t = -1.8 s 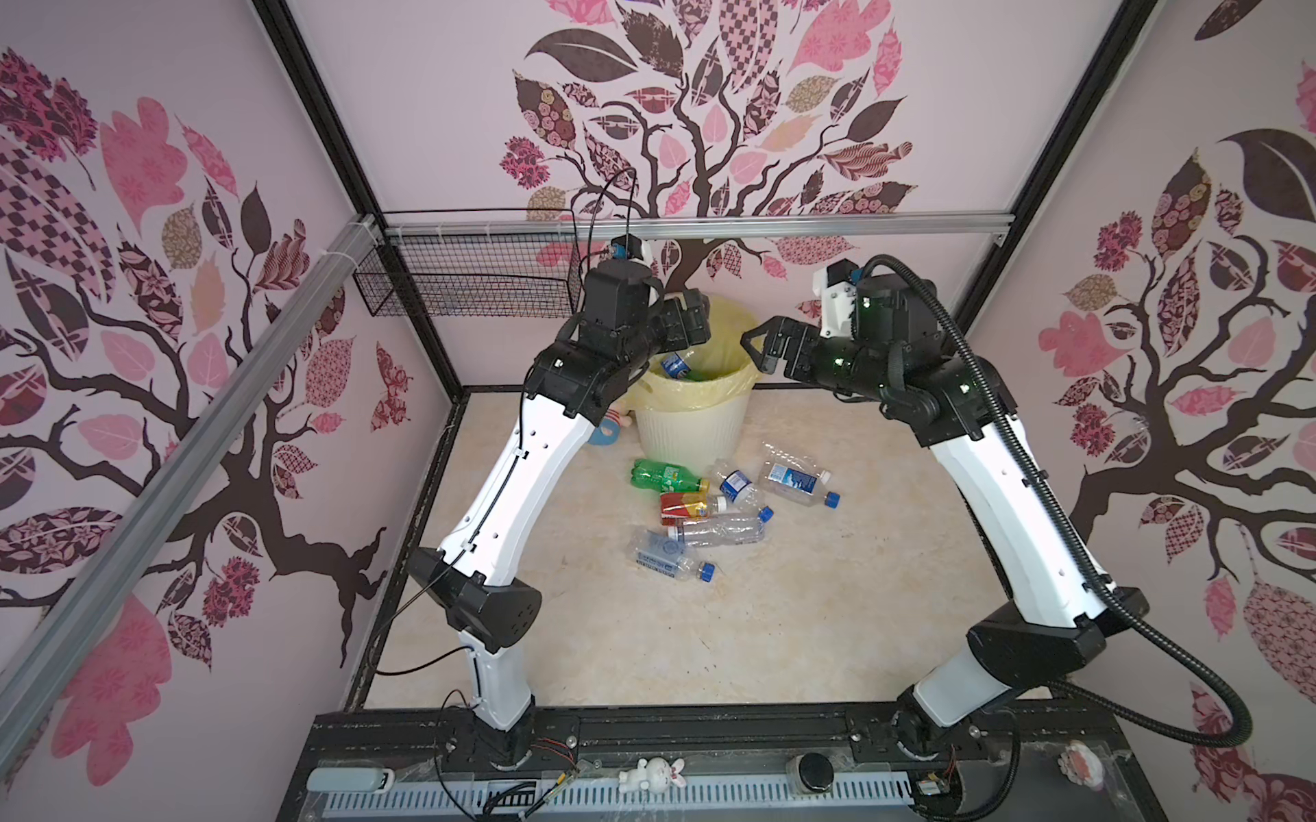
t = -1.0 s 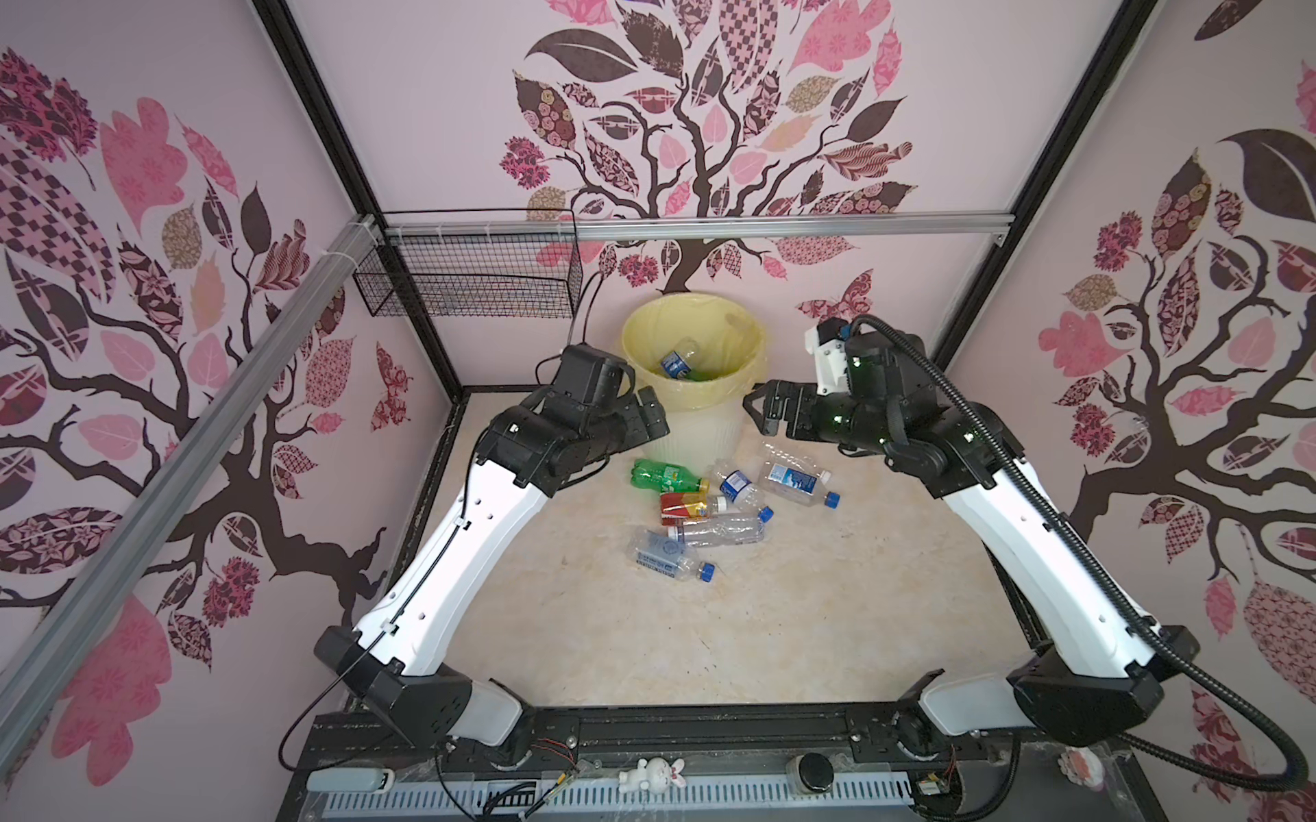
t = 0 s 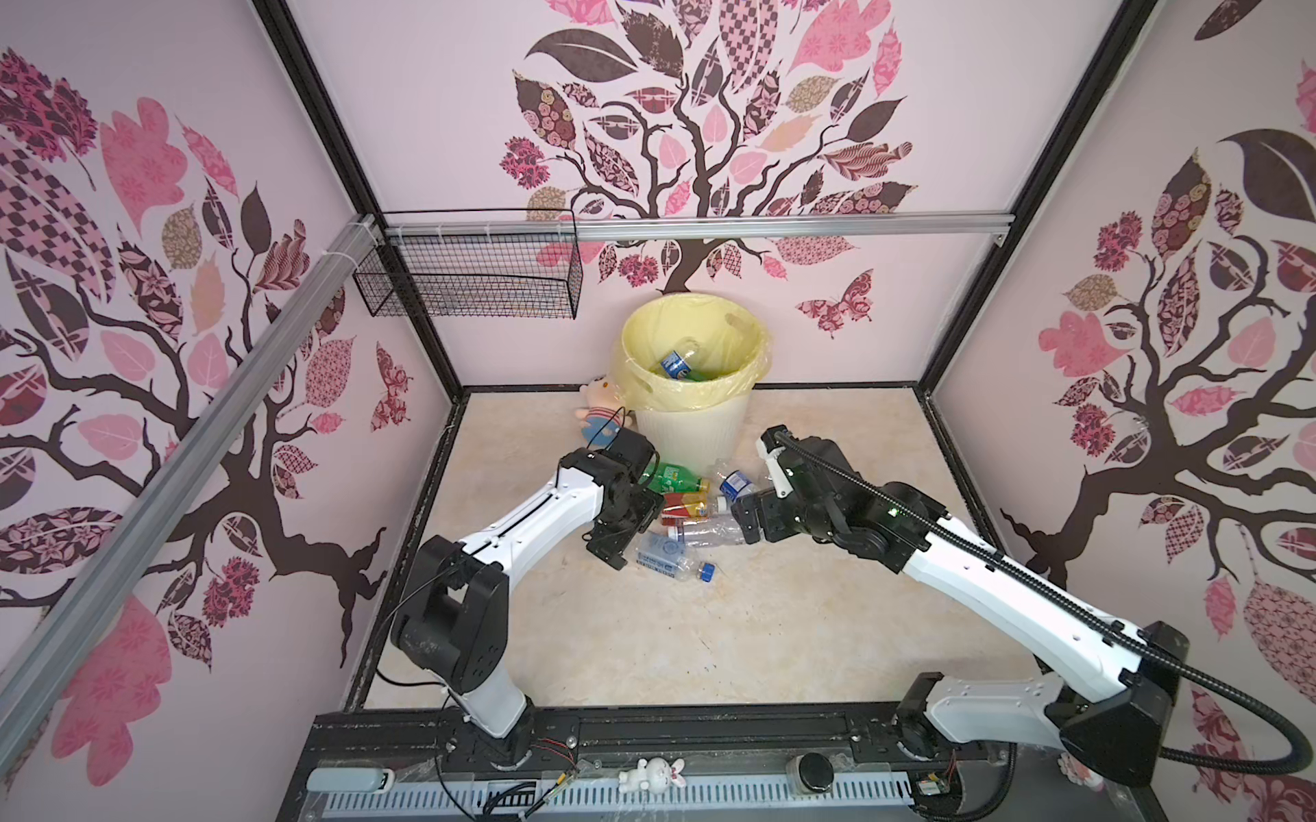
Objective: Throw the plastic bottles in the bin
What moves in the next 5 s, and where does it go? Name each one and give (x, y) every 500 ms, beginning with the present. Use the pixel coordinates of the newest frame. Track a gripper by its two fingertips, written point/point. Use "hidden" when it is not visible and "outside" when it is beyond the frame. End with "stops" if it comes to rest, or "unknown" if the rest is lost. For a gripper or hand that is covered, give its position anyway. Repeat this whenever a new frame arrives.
clear bottle with pale blue label: (670, 555) (670, 555) (668, 559) (660, 561) (666, 522) (705, 459) (730, 429) (744, 409) (772, 315) (817, 214) (697, 356)
robot's left gripper: (624, 562)/(654, 519) (632, 571)/(657, 534) (636, 565)/(655, 539) (632, 559)/(651, 539) (638, 508)/(660, 493) (672, 432)/(692, 418) (709, 411)/(728, 398) (708, 410)/(735, 391) (678, 360)/(717, 327) (672, 373)/(716, 345) (641, 398)/(684, 369)
robot's right gripper: (732, 511)/(783, 493) (731, 510)/(782, 491) (730, 509)/(780, 490) (725, 513)/(774, 496) (711, 517)/(757, 501) (719, 475)/(761, 468) (722, 449)/(761, 444) (727, 444)/(749, 440) (751, 350)/(779, 348) (809, 230)/(846, 231) (704, 300)/(756, 301)

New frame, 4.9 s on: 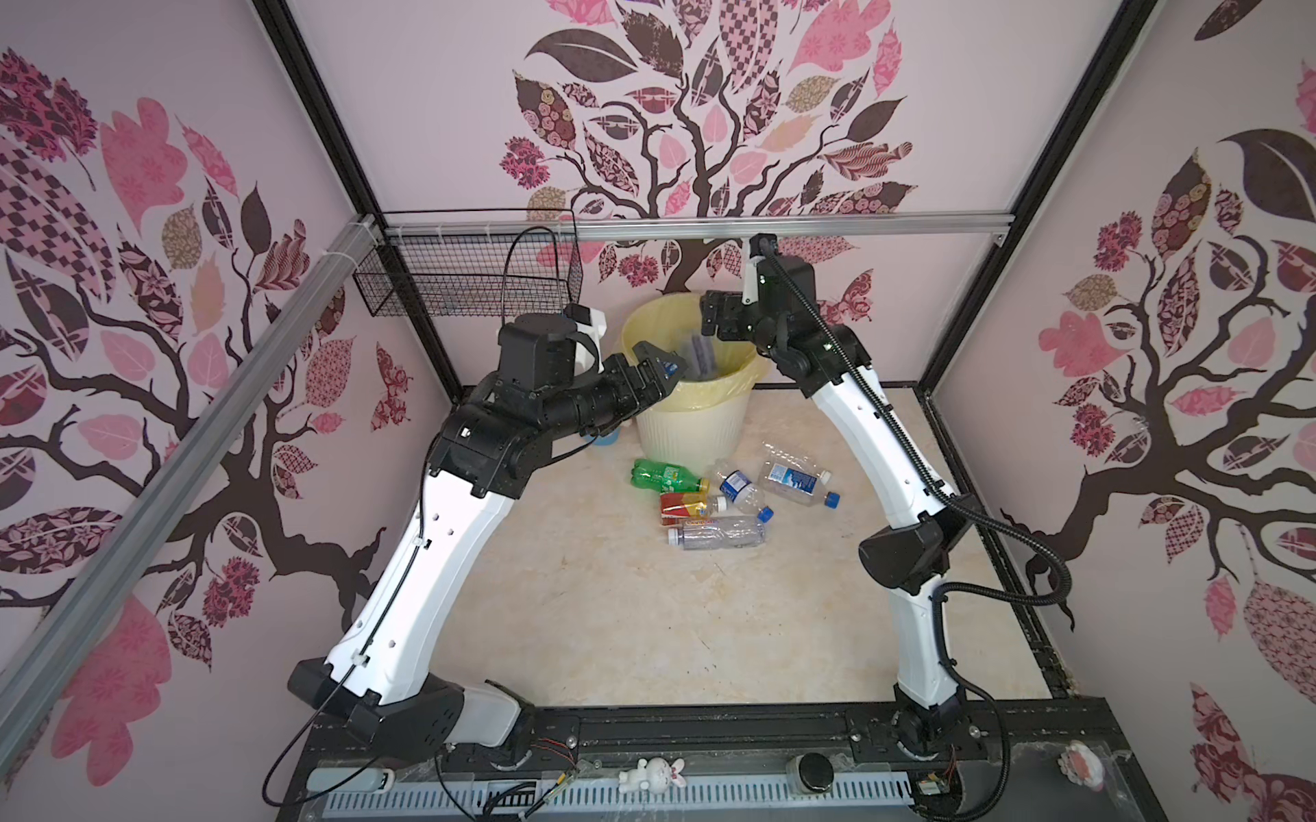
robot's left gripper: (643, 395)/(686, 366) (642, 406)/(685, 378) (687, 441)/(733, 422) (701, 503)/(747, 504) (703, 515)/(748, 526) (699, 515)/(745, 526) (694, 511)/(741, 521) (692, 507)/(740, 516) (680, 498)/(729, 508) (669, 490)/(720, 500) (667, 488)/(718, 496)
robot's right gripper: (703, 296)/(753, 297) (722, 279)/(777, 282) (775, 370)/(831, 374) (789, 451)/(838, 459) (780, 468)/(826, 471) (769, 469)/(813, 471) (770, 493)/(814, 496) (780, 504)/(818, 507) (783, 505)/(816, 507) (779, 502)/(809, 503) (777, 507)/(802, 506)

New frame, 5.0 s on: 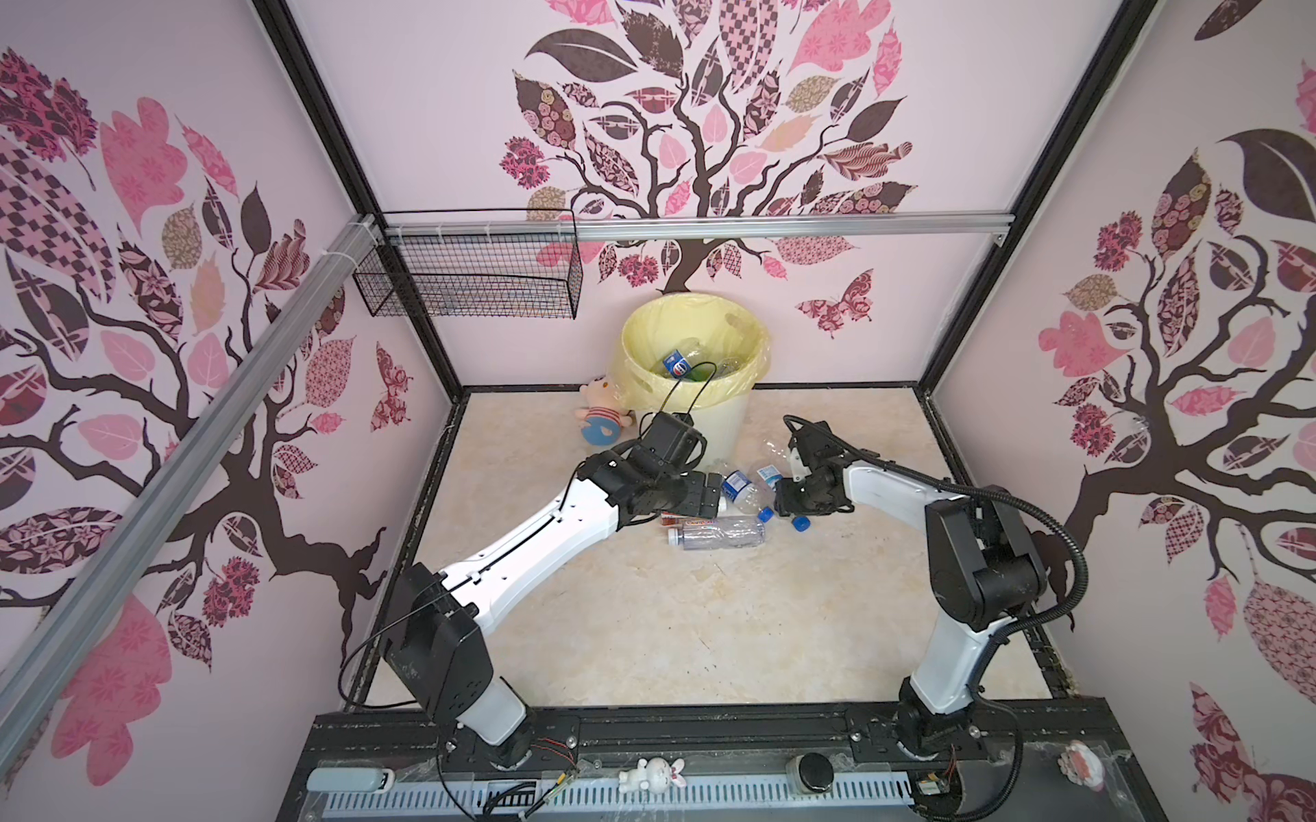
clear bottle with blue label and cap: (779, 489) (772, 458) (764, 427) (759, 409) (744, 418) (730, 414) (708, 362) (685, 280) (679, 276) (683, 325) (687, 364)
robot's left gripper: (667, 488)/(718, 496) (676, 461)/(726, 454) (696, 431)/(738, 406) (703, 420)/(740, 388) (705, 408)/(735, 382) (708, 395)/(727, 378) (668, 352)/(686, 335) (646, 248)/(671, 233) (659, 275)/(700, 252) (651, 296)/(698, 270) (633, 332)/(683, 310)
robot's right gripper: (777, 506)/(801, 506) (781, 474)/(807, 475) (771, 438)/(797, 438) (753, 435)/(778, 435) (734, 443)/(759, 442) (728, 434)/(758, 433) (726, 420)/(774, 416) (754, 357)/(810, 353) (760, 358)/(817, 355) (755, 368)/(810, 366) (747, 398)/(800, 397)

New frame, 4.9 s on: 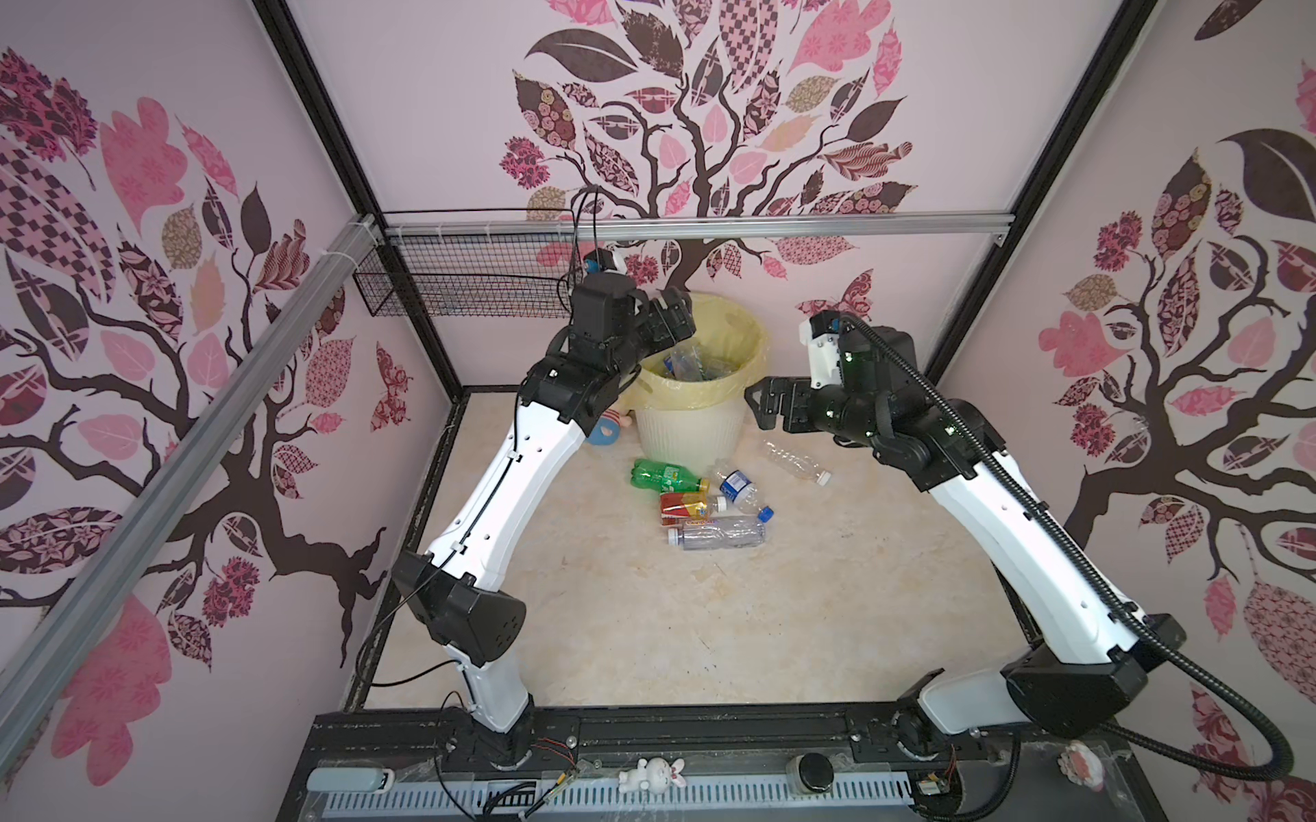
robot's left gripper: (636, 320)/(686, 298) (628, 400)/(677, 382) (660, 486)/(709, 485) (690, 538)/(735, 555) (699, 516)/(742, 537) (701, 517)/(740, 541) (703, 519)/(739, 543) (700, 518)/(735, 544) (696, 534)/(728, 557) (694, 562)/(715, 576) (715, 541)/(740, 550)
robot's right gripper: (747, 392)/(800, 391) (748, 416)/(800, 415) (767, 470)/(819, 469) (801, 494)/(851, 501) (805, 503)/(856, 511) (810, 499)/(860, 509) (812, 504)/(861, 517) (812, 503)/(861, 517) (809, 505)/(857, 520) (799, 501)/(844, 517) (789, 492)/(832, 512)

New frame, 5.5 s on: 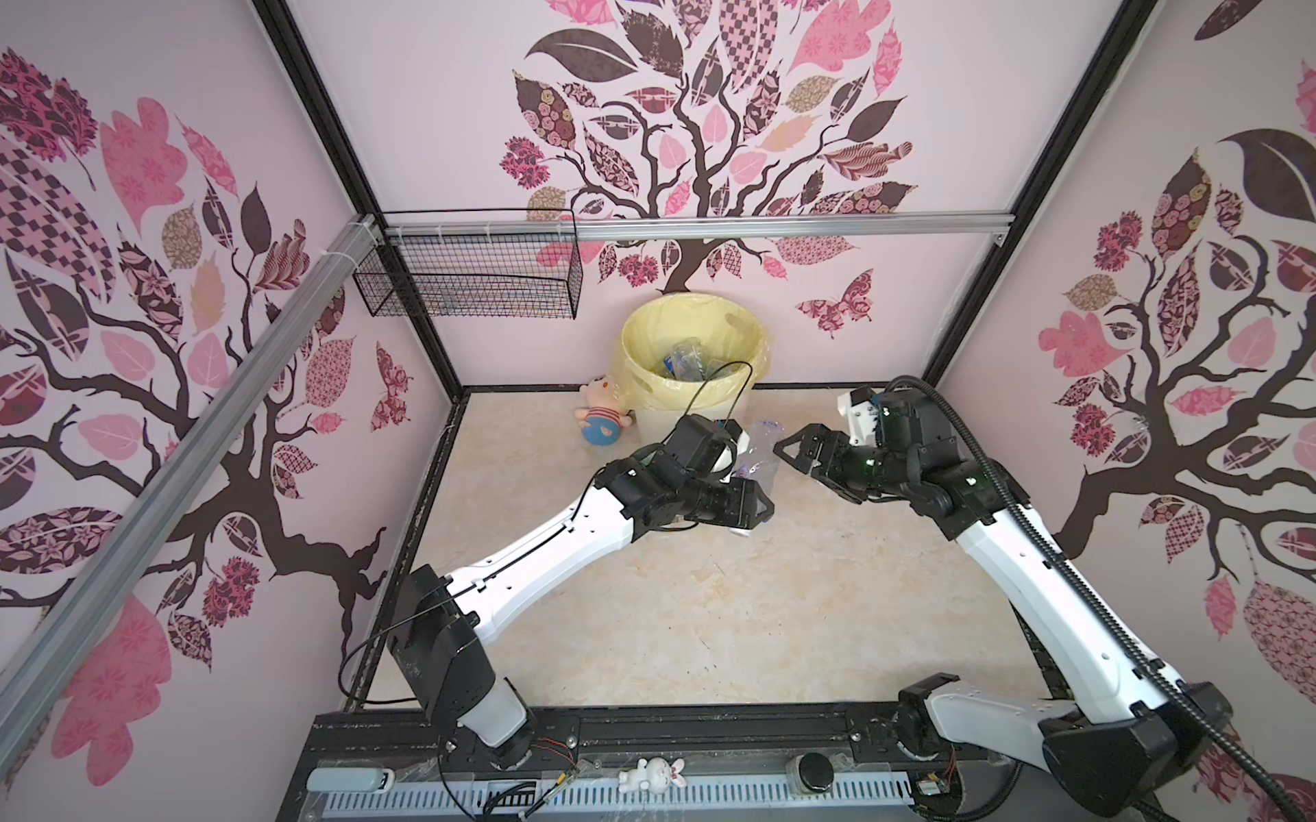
large clear bottle with white cap: (755, 473) (769, 487) (767, 475) (769, 421) (808, 272) (763, 284) (697, 335) (670, 356) stops
robot's left gripper: (744, 508)/(770, 511) (758, 523)/(786, 526) (753, 511)/(781, 514) (724, 470)/(778, 470) (654, 366)/(719, 363) (608, 371)/(675, 370) (614, 384)/(677, 379) (623, 393)/(683, 382) (642, 447)/(695, 432) (674, 497)/(720, 480) (716, 508)/(758, 488)
robot's right gripper: (776, 448)/(812, 471) (765, 445)/(795, 467) (762, 444)/(780, 458) (768, 395)/(781, 405) (808, 230)/(827, 240) (798, 206)/(820, 220) (732, 286)/(775, 305) (751, 276)/(796, 296) (765, 359)/(813, 373) (792, 454)/(840, 466) (780, 460)/(826, 461)

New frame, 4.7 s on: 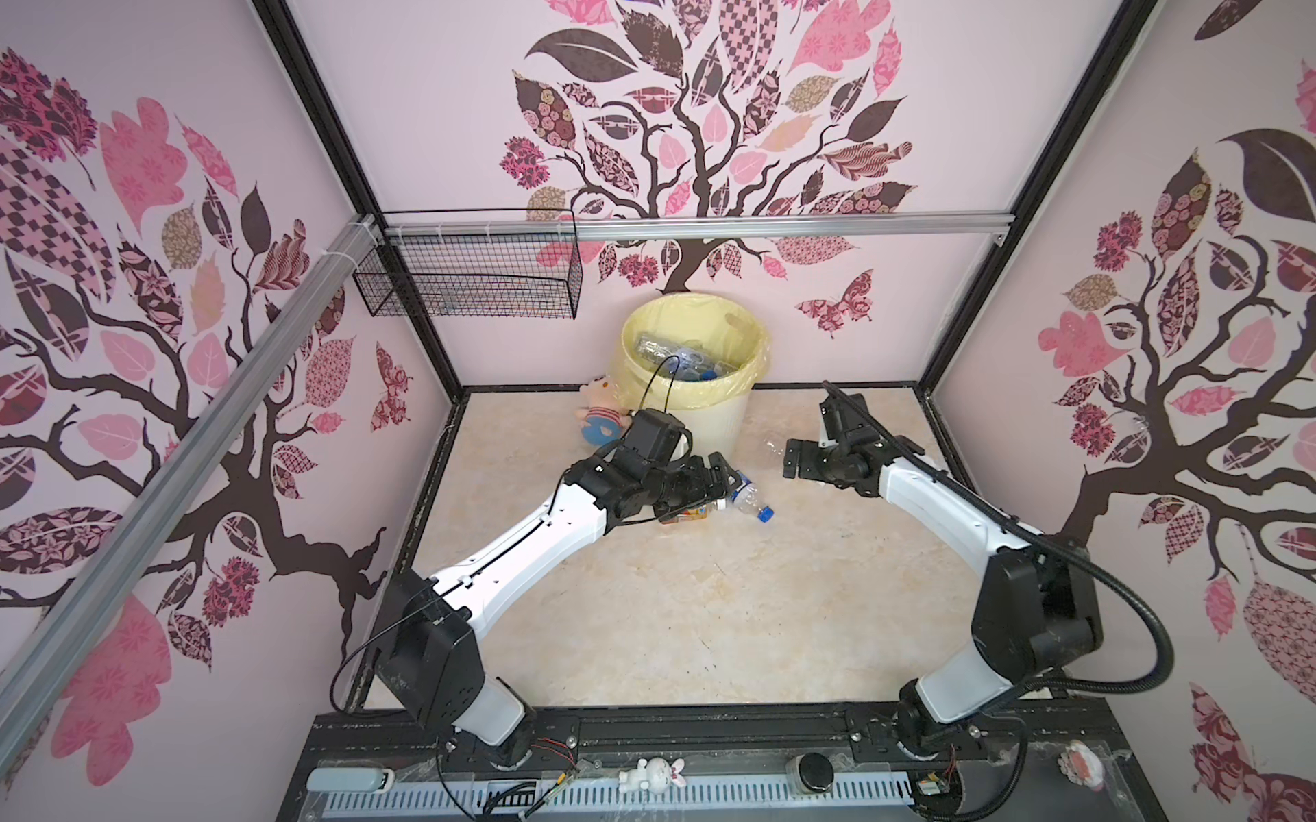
slim clear bottle with white cap: (796, 460) (796, 463) (796, 466) (795, 465) (794, 464) (794, 464) (795, 464) (797, 464) (803, 455) (803, 422) (792, 395)
robot's left gripper: (697, 500)/(740, 482) (714, 512)/(757, 491) (700, 510)/(742, 489) (697, 508)/(739, 485) (698, 504)/(739, 479) (697, 500)/(738, 474) (694, 494)/(734, 467) (688, 498)/(728, 471) (684, 493)/(724, 465) (700, 430)/(741, 402) (719, 415)/(760, 387)
robot's right gripper: (786, 460)/(835, 467) (776, 451)/(820, 450) (768, 458)/(810, 455) (784, 486)/(813, 487) (792, 495)/(812, 497) (793, 495)/(810, 498) (791, 498)/(812, 501) (791, 502)/(810, 505) (792, 503)/(808, 505) (781, 463)/(796, 465) (772, 449)/(787, 450)

